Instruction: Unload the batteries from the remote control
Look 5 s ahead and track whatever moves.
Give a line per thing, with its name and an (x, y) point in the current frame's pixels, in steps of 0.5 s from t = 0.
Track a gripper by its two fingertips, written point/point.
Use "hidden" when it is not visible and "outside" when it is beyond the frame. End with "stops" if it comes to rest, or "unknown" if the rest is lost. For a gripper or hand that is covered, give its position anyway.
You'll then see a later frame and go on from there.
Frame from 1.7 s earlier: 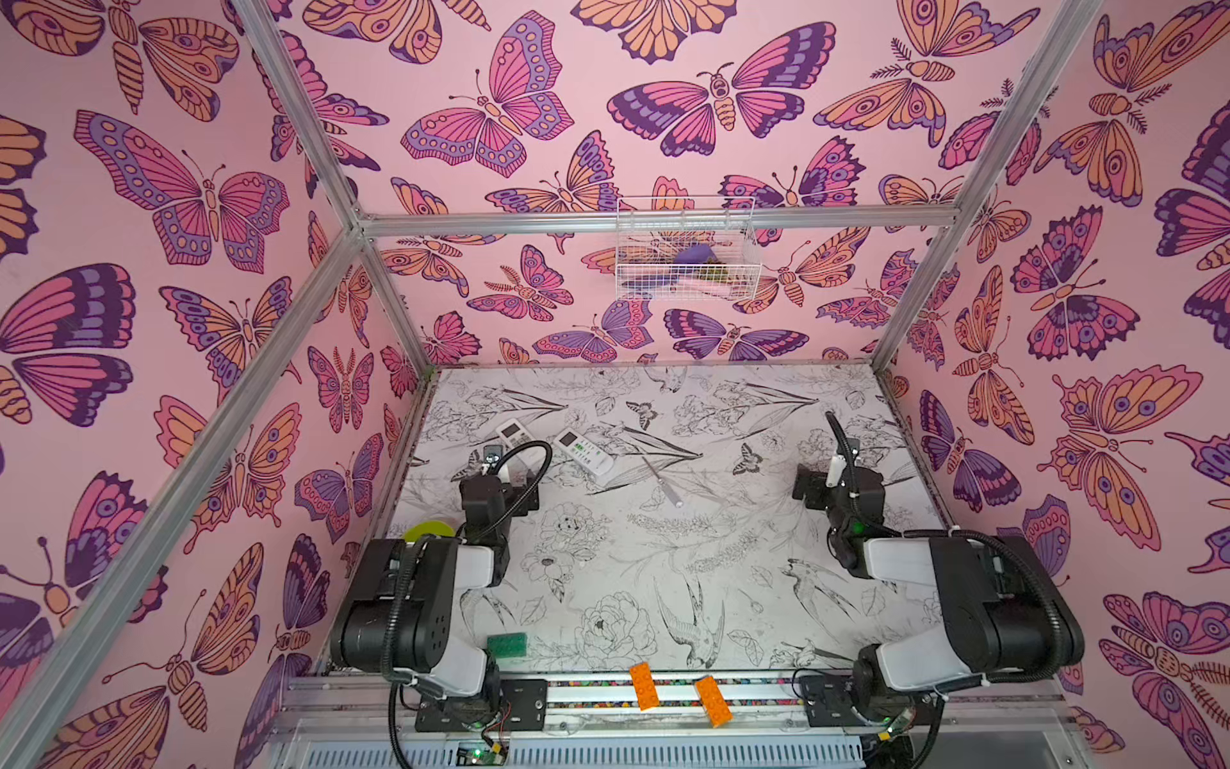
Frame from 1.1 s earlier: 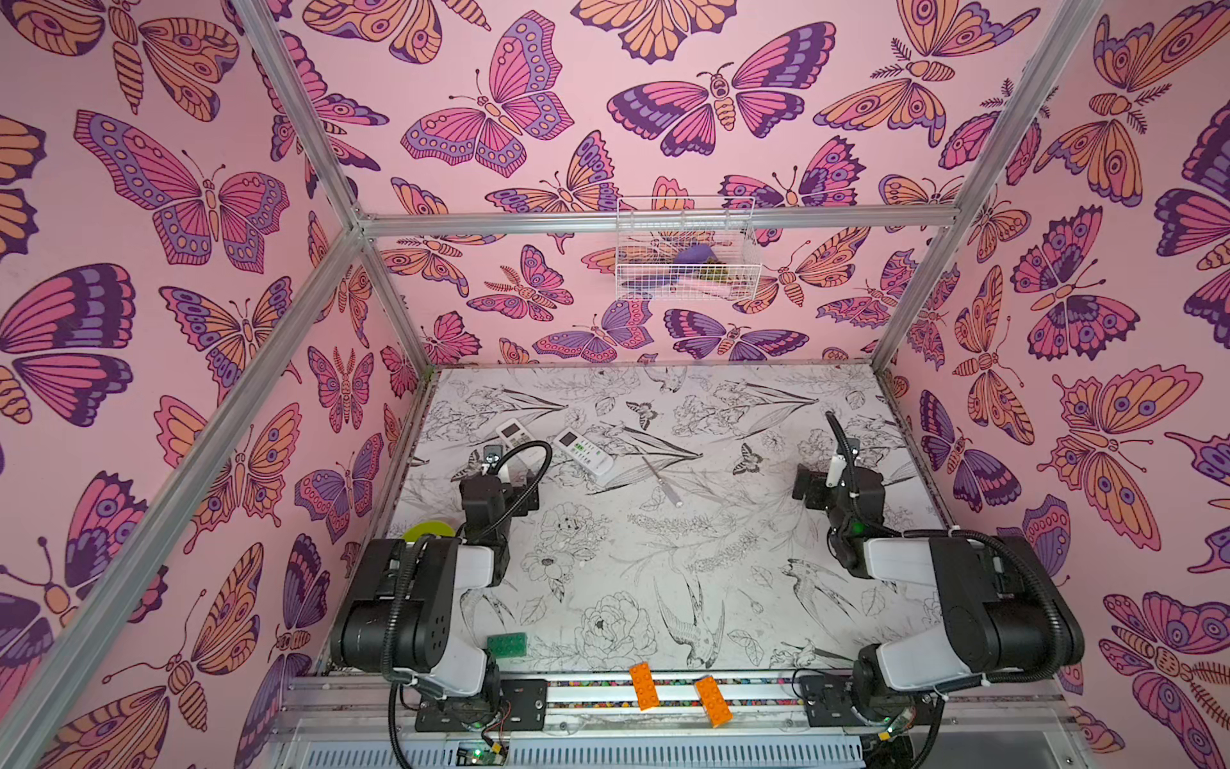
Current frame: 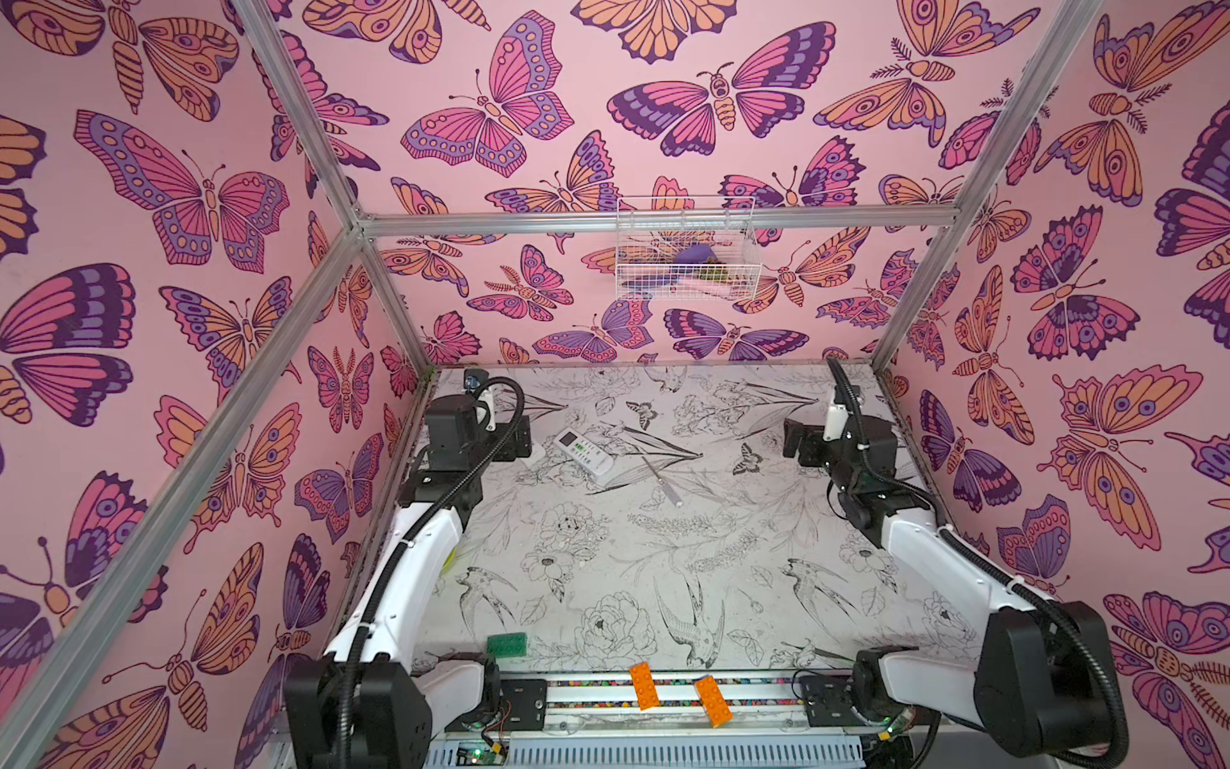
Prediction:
white remote control: (584, 456) (584, 456) (584, 456) (584, 456) (584, 456) (608, 448) (638, 439) (653, 448) (642, 477) (630, 490) (628, 484)
robot's left gripper: (473, 419)/(526, 419) (477, 467)/(527, 463) (481, 471)/(530, 466) (482, 469)/(530, 464) (481, 468)/(530, 464) (489, 460)/(538, 468) (528, 413)/(567, 450) (583, 417)/(586, 484) (602, 432)/(595, 483) (612, 463)/(606, 491) (613, 483)/(610, 492)
robot's right gripper: (786, 422)/(834, 423) (669, 428)/(709, 414) (589, 471)/(623, 450) (581, 475)/(613, 454) (580, 472)/(604, 455) (593, 481)/(611, 467) (634, 462)/(653, 449) (667, 467)/(678, 453) (666, 503)/(668, 489) (657, 512)/(656, 497) (656, 514)/(654, 499)

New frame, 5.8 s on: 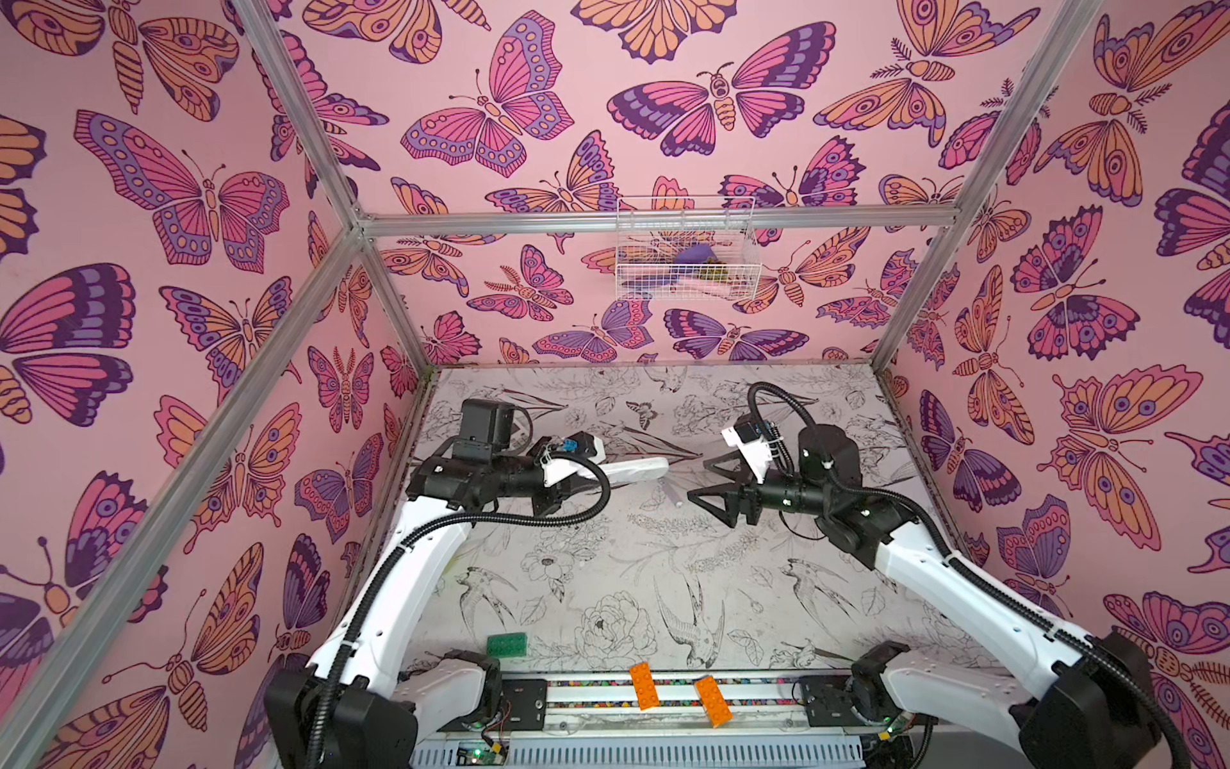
white remote control: (623, 473) (617, 508) (623, 533) (632, 534) (636, 534) (636, 534) (634, 534) (636, 534) (628, 531) stops
white battery cover: (653, 465) (647, 500) (650, 524) (657, 525) (661, 527) (661, 527) (659, 525) (663, 525) (659, 521) (665, 521) (715, 488)
robot's left gripper: (597, 474)/(599, 483) (593, 518)/(598, 522) (606, 550)/(610, 551) (615, 544)/(619, 544) (619, 544)/(623, 544) (619, 544)/(623, 544) (618, 543)/(622, 543) stops
robot's right gripper: (689, 495)/(704, 467) (690, 501)/(713, 482) (670, 523)/(690, 512) (656, 529)/(672, 523) (659, 524)/(671, 519) (659, 529)/(668, 525) (657, 527)/(664, 524) (663, 525)/(670, 523) (663, 528)/(669, 525) (663, 531)/(665, 530) (710, 498)/(713, 497)

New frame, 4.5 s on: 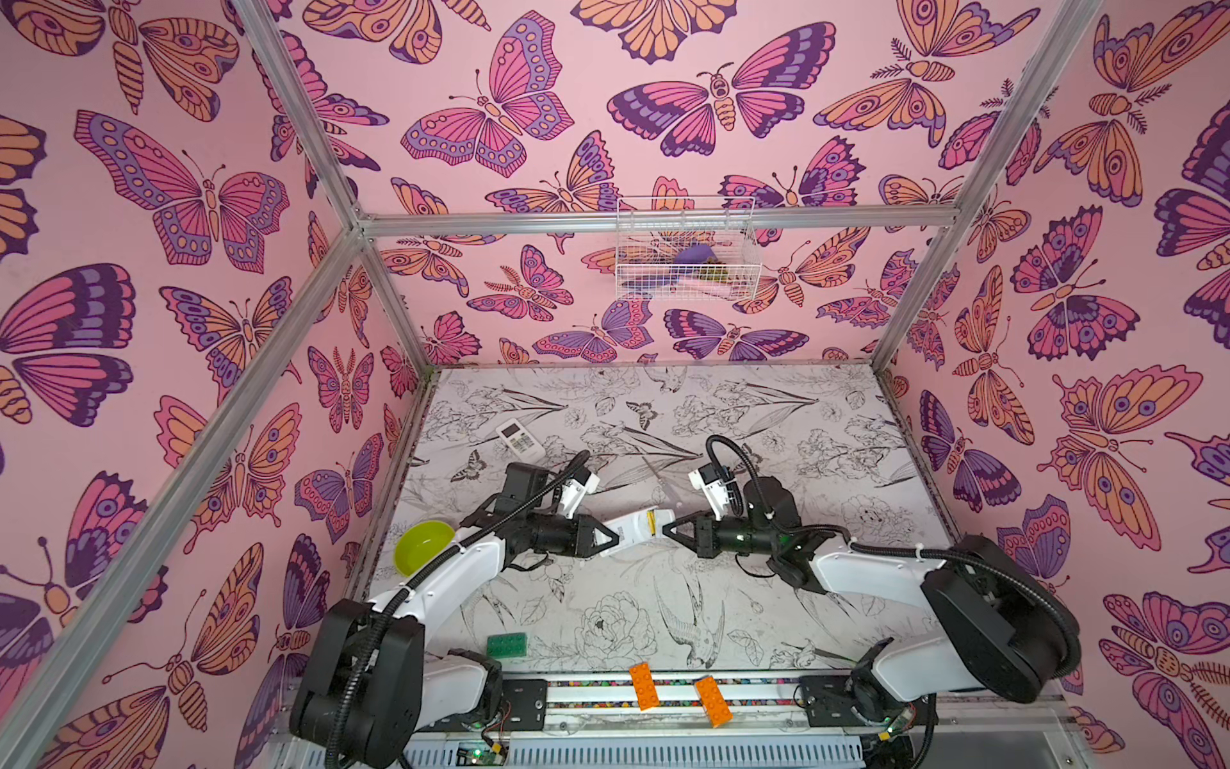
white battery cover: (665, 521) (715, 488) hidden hidden hidden hidden hidden hidden hidden hidden hidden
robot's left gripper: (612, 540)/(617, 540) (610, 540)/(615, 541) (612, 541)/(617, 542) (612, 542)/(616, 542) (613, 541)/(617, 541) (614, 543)/(619, 543) (623, 557)/(628, 557) (631, 552)/(636, 551) (613, 547)/(635, 544) (594, 536)/(625, 536) (572, 522)/(610, 531)
robot's right gripper: (663, 531)/(665, 530) (710, 498)/(713, 497) (756, 483)/(760, 482) (768, 494)/(773, 493) (758, 497)/(775, 493) (732, 488)/(750, 484) (720, 491)/(749, 484) (736, 517)/(766, 511) (729, 530)/(756, 524) (718, 541)/(743, 534) (689, 515)/(713, 508)

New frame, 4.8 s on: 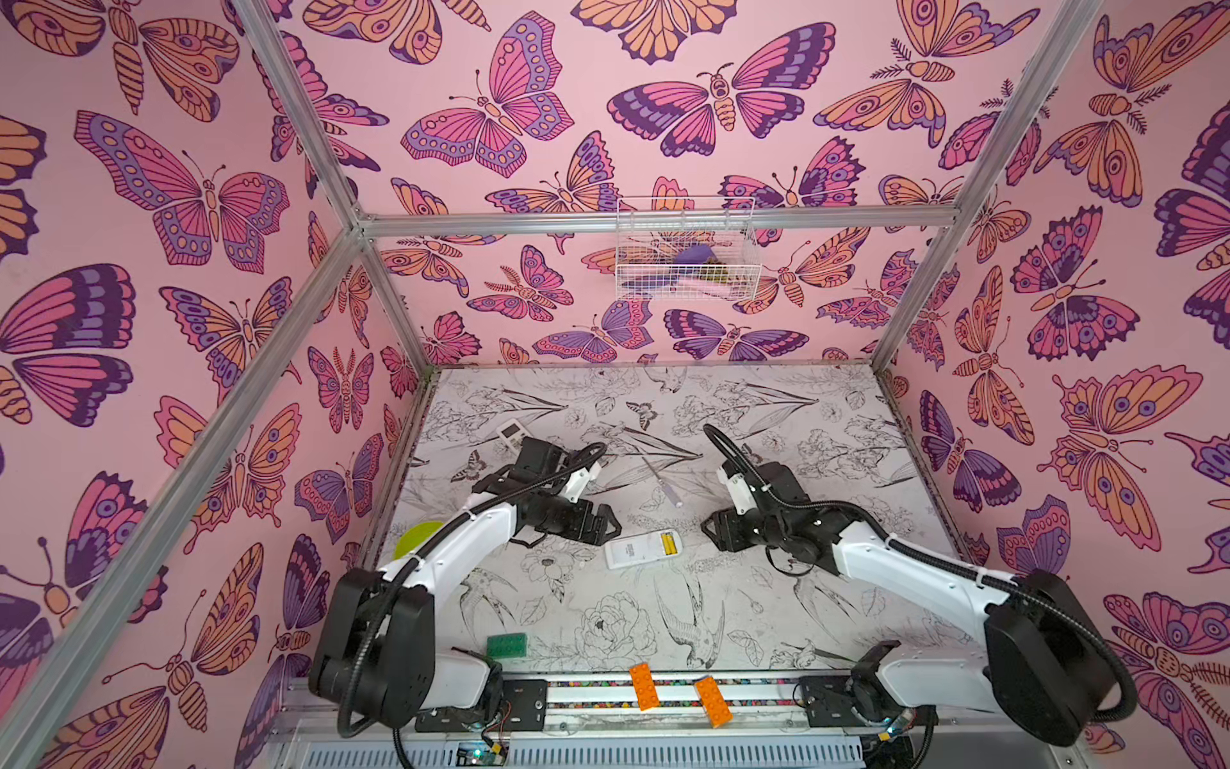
clear-handled screwdriver: (659, 479) (659, 479) (659, 479) (659, 479) (658, 477) (666, 478) (662, 501) (663, 514) stops
robot's left gripper: (583, 523)/(619, 531) (555, 506)/(595, 515) (537, 496)/(580, 508) (536, 492)/(580, 507) (537, 492)/(580, 507) (546, 494)/(585, 510) (564, 493)/(594, 515) (579, 486)/(604, 493) (603, 507)/(621, 505) (620, 512)/(630, 510) (629, 513)/(630, 513)
robot's right gripper: (702, 527)/(726, 520) (668, 495)/(690, 487) (660, 495)/(677, 487) (660, 496)/(675, 488) (665, 496)/(672, 492) (679, 499)/(685, 494) (677, 523)/(681, 516) (689, 533)/(692, 523) (683, 517)/(684, 508) stops

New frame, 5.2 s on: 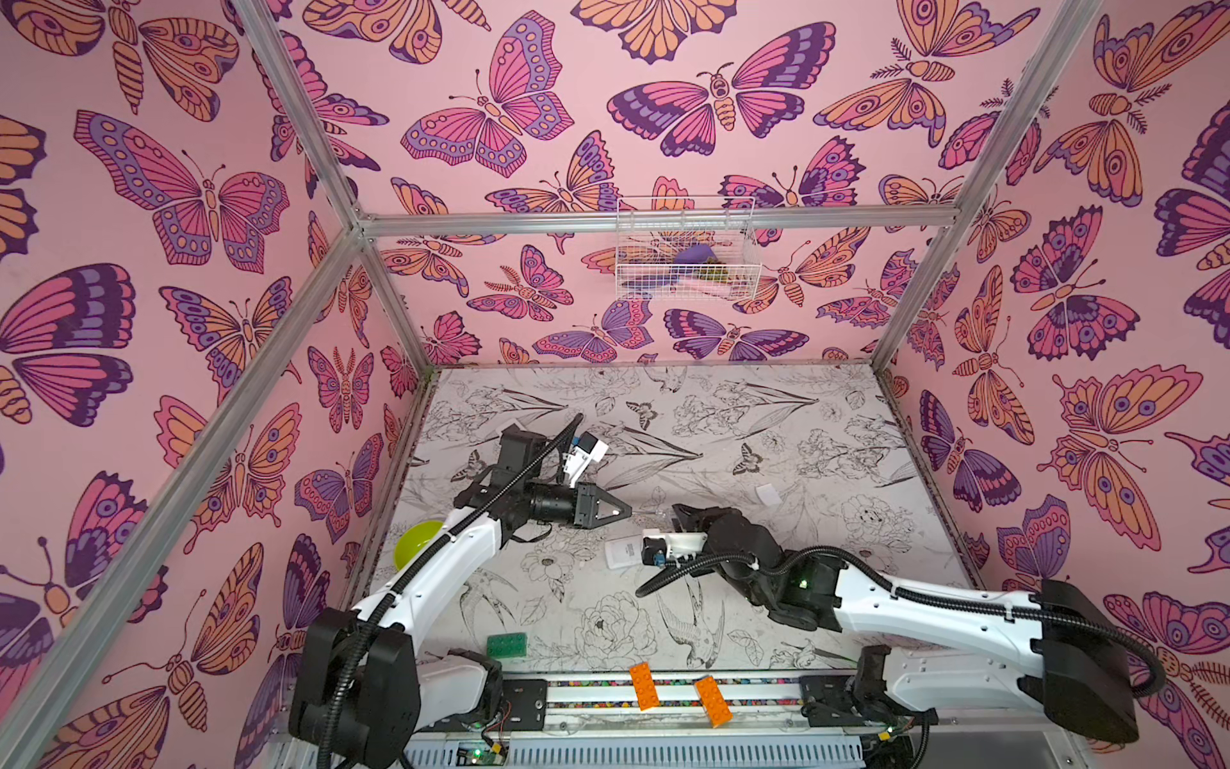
clear-handled screwdriver: (657, 513) (644, 496) (628, 483) (627, 476) (628, 471) (634, 469) (636, 471) (658, 475) (681, 478) (698, 486) (707, 500)
robot's left gripper: (629, 512)/(630, 512) (605, 496)/(606, 496) (587, 483)/(587, 483) (587, 480)/(588, 480) (590, 473)/(591, 473) (595, 473)/(596, 473) (597, 475)/(597, 475) (596, 476)/(596, 476) (586, 459)/(602, 469) (609, 486)/(629, 524) (627, 521)/(636, 566)
robot's right gripper: (674, 518)/(676, 505) (693, 522)/(723, 475) (708, 489)/(753, 465) (672, 472)/(705, 471) (659, 447)/(666, 460) (636, 454)/(635, 462) (622, 461)/(621, 467) (619, 466)/(618, 468) (662, 469)/(662, 470) (711, 488)/(714, 485) (726, 507)/(730, 501)

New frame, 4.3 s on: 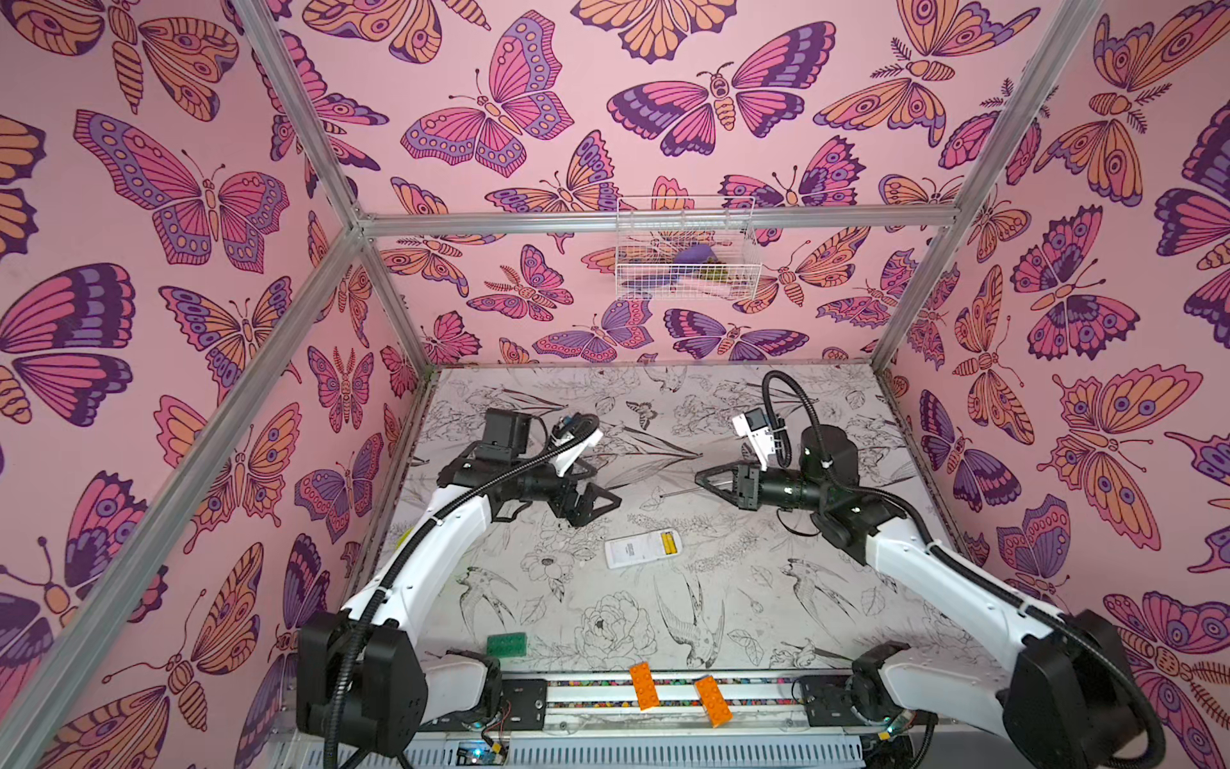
clear-handled screwdriver: (694, 481) (703, 495) (713, 509) (723, 523) (707, 543) (698, 548) (688, 554) stops
robot's left gripper: (596, 474)/(620, 502) (621, 515)/(632, 560) (635, 527)/(641, 572) (632, 544)/(633, 571) (626, 552)/(625, 579) stops
robot's right gripper: (696, 479)/(698, 478) (724, 499)/(728, 495) (727, 509)/(731, 503) (721, 518)/(724, 512) (699, 544)/(702, 538) (686, 551)/(688, 546) (680, 552)/(682, 546) (679, 556)/(681, 550) (678, 560)/(679, 553) stops

